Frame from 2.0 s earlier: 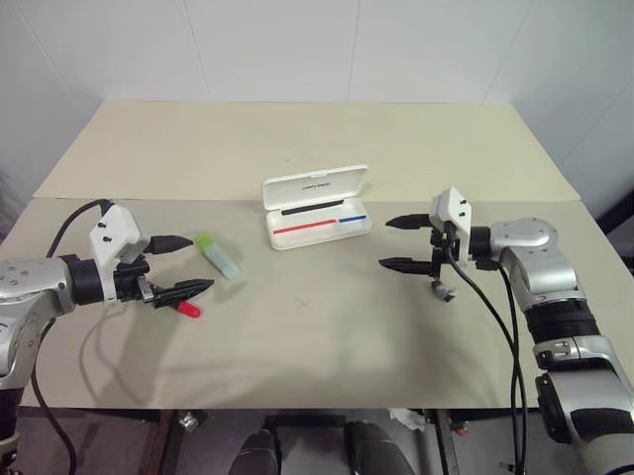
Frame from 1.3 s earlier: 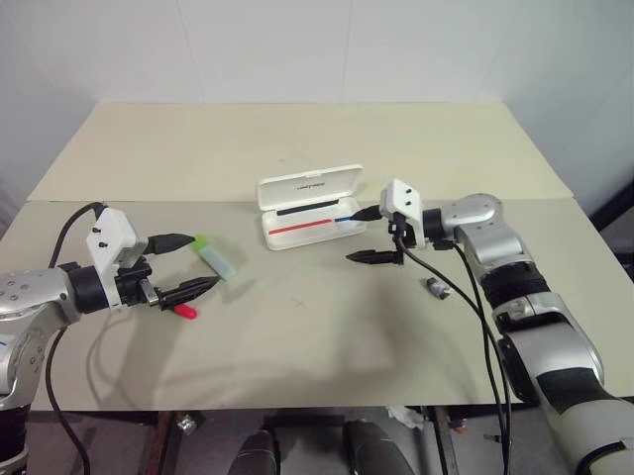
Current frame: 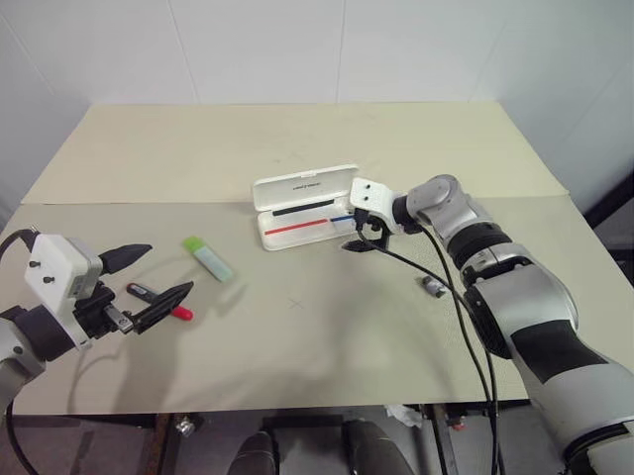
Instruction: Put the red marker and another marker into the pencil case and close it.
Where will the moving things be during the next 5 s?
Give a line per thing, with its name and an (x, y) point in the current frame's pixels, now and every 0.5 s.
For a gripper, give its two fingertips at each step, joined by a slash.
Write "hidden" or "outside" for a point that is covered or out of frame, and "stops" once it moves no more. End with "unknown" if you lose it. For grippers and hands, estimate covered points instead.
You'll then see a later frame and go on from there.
white pencil case: (308, 208) (302, 208) (302, 208) (304, 205) (309, 197) (314, 229) (324, 268) (321, 287) (322, 284) stops
left gripper: (153, 246)/(193, 283) (155, 246)/(198, 280) (152, 258)/(197, 289) (148, 259)/(196, 291) (147, 255)/(195, 287) (177, 242)/(215, 275) (200, 236)/(230, 271) (212, 245)/(237, 284) (221, 275)/(239, 320) (218, 273)/(237, 318) (201, 256)/(232, 292)
right gripper: (347, 215)/(341, 247) (340, 220)/(338, 255) (336, 225)/(334, 252) (334, 230)/(333, 240) (334, 223)/(333, 231) (345, 256)/(343, 263) (358, 300)/(358, 307) (355, 320)/(355, 328) (352, 316)/(352, 326) (350, 298)/(357, 341) (360, 265)/(365, 314)

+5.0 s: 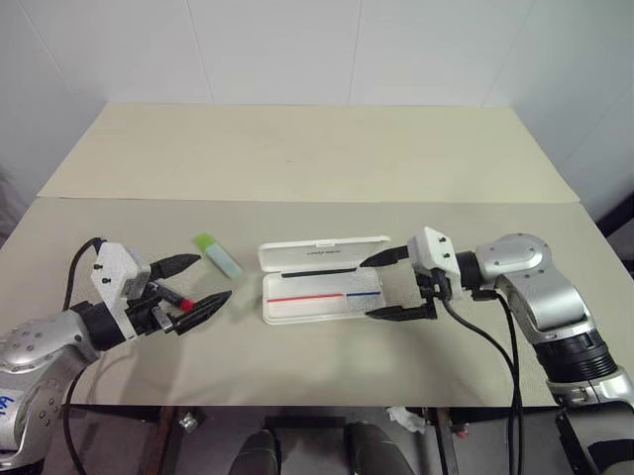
white pencil case: (324, 281) (325, 280) (326, 279) (329, 278) (331, 277) (333, 277) (335, 278) (335, 278) (335, 277) (337, 274) (334, 280)
black marker with red cap: (170, 298) hidden hidden hidden hidden (196, 248) (256, 217) (295, 253) (330, 272) (338, 278) (337, 282)
pale highlighter with green cap: (217, 255) (221, 255) (223, 254) (225, 254) (228, 254) (229, 253) (231, 253) (231, 253) (231, 253) (234, 252) hidden
left gripper: (201, 256)/(232, 292) (184, 256)/(226, 269) (167, 260)/(214, 259) (170, 257)/(203, 256) (173, 254)/(192, 254) (194, 239)/(205, 240) (260, 203)/(271, 214) (300, 242)/(307, 256) (338, 262)/(340, 279) (352, 255)/(347, 280) (349, 260)/(343, 285)
right gripper: (360, 265)/(365, 314) (378, 252)/(381, 298) (390, 244)/(392, 289) (393, 244)/(394, 288) (396, 243)/(396, 287) (402, 247)/(402, 291) (410, 268)/(413, 314) (413, 274)/(412, 319) (413, 277)/(410, 322) (415, 274)/(410, 319) (414, 271)/(409, 315)

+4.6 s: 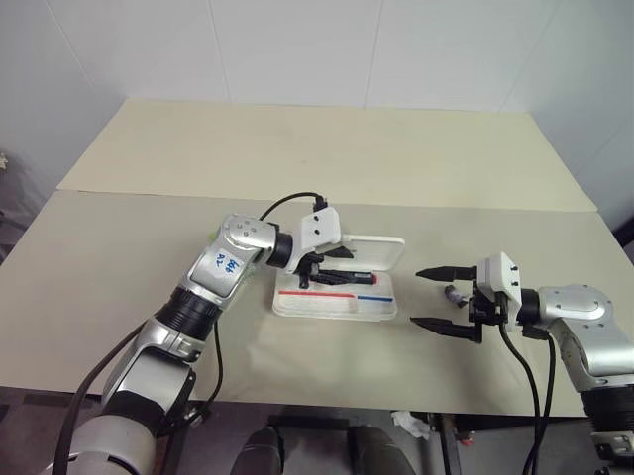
white pencil case: (337, 276) (334, 281) (331, 286) stops
black marker with red cap: (338, 278) (337, 283) (337, 288) (339, 293) stops
pale highlighter with green cap: (234, 252) hidden hidden hidden hidden (231, 253) (231, 253) (231, 253) (231, 253) (219, 233) (207, 213)
left gripper: (354, 256)/(348, 281) (348, 261)/(342, 286) (342, 266)/(337, 291) (346, 272)/(349, 278) (343, 265)/(347, 274) (291, 189)/(308, 204) (199, 149)/(254, 149) (202, 201)/(248, 193) (203, 246)/(242, 233) (199, 228)/(228, 219) (195, 209)/(215, 206)
right gripper: (415, 274)/(410, 319) (414, 270)/(409, 315) (412, 266)/(407, 311) (413, 266)/(408, 310) (412, 261)/(407, 306) (412, 261)/(408, 304) (408, 259)/(405, 303) (409, 262)/(406, 306) (410, 264)/(406, 308) (417, 262)/(412, 305) (424, 260)/(418, 303)

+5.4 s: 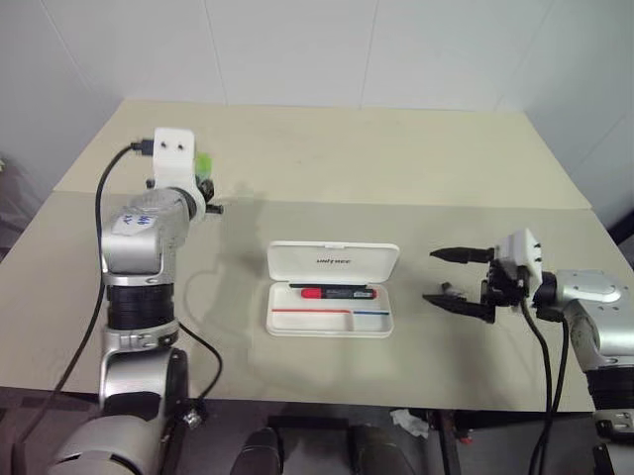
pale highlighter with green cap: (202, 182) (282, 190) (333, 277) (314, 319) (307, 314) (312, 319) stops
small grey eraser: (453, 294) (453, 294) (453, 294) (453, 294) (453, 294) (453, 294) (453, 294) (453, 294) (453, 293) (454, 288) (411, 272)
left gripper: (194, 181)/(211, 181) (277, 179)/(293, 197) (334, 263)/(341, 289) (318, 308)/(320, 332) (312, 303)/(313, 325) (320, 304)/(319, 329) (328, 294)/(326, 339) (328, 281)/(329, 331) (285, 282)/(281, 340) (251, 268)/(250, 325) (239, 267)/(239, 325)
right gripper: (429, 253)/(422, 296) (433, 250)/(426, 293) (434, 252)/(425, 294) (434, 257)/(424, 297) (433, 261)/(422, 301) (432, 264)/(420, 304) (434, 266)/(421, 305) (445, 270)/(426, 304) (456, 280)/(436, 305) (454, 281)/(443, 292) (407, 266)/(400, 278)

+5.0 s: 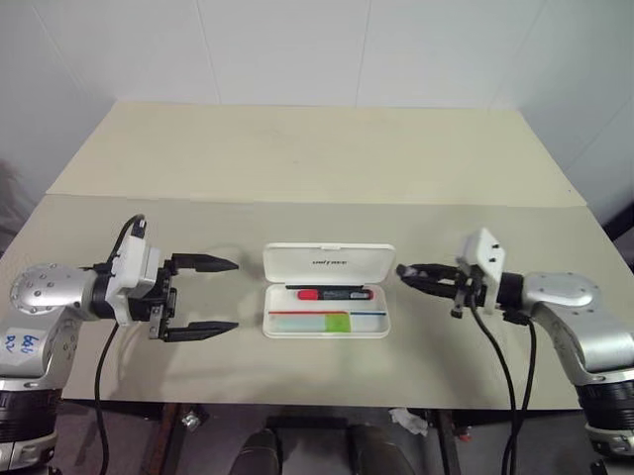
white pencil case: (329, 291) (329, 291) (329, 291) (329, 291) (329, 291) (328, 290) (328, 289) (328, 292) (329, 305) stops
small grey eraser: (411, 272) (377, 306) (372, 312) (369, 320) (369, 320) (369, 318) (369, 318) (369, 318) (369, 318) hidden hidden
left gripper: (239, 267)/(239, 325) (219, 271)/(223, 330) (204, 274)/(209, 332) (200, 262)/(208, 321) (201, 226)/(217, 278) (223, 214)/(230, 236) (254, 210)/(254, 215) (294, 238)/(293, 242) (310, 278)/(308, 282) (303, 290)/(301, 294) (305, 264)/(303, 268)
right gripper: (407, 266)/(400, 278) (374, 298)/(369, 313) (369, 304)/(364, 319) (364, 287)/(364, 333) (390, 265)/(390, 314) (400, 251)/(396, 298) (409, 242)/(402, 288) (424, 246)/(413, 291) (431, 245)/(420, 289) (429, 245)/(418, 288) (421, 246)/(410, 289)

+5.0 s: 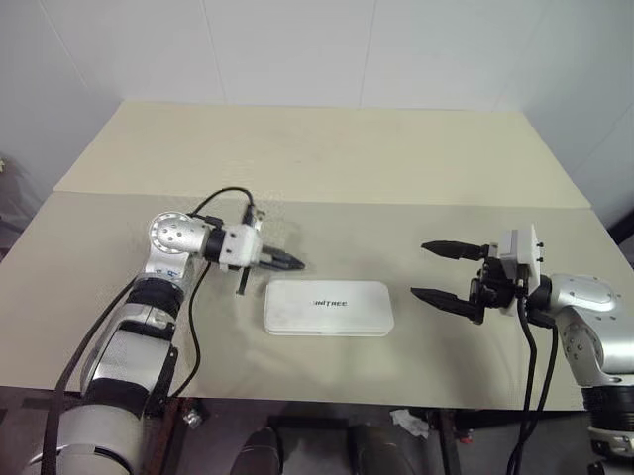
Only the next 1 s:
left gripper: (305, 264)/(303, 268) (249, 238)/(252, 283) (209, 261)/(213, 317)
right gripper: (421, 246)/(410, 289) (416, 237)/(407, 280) (412, 228)/(405, 270)

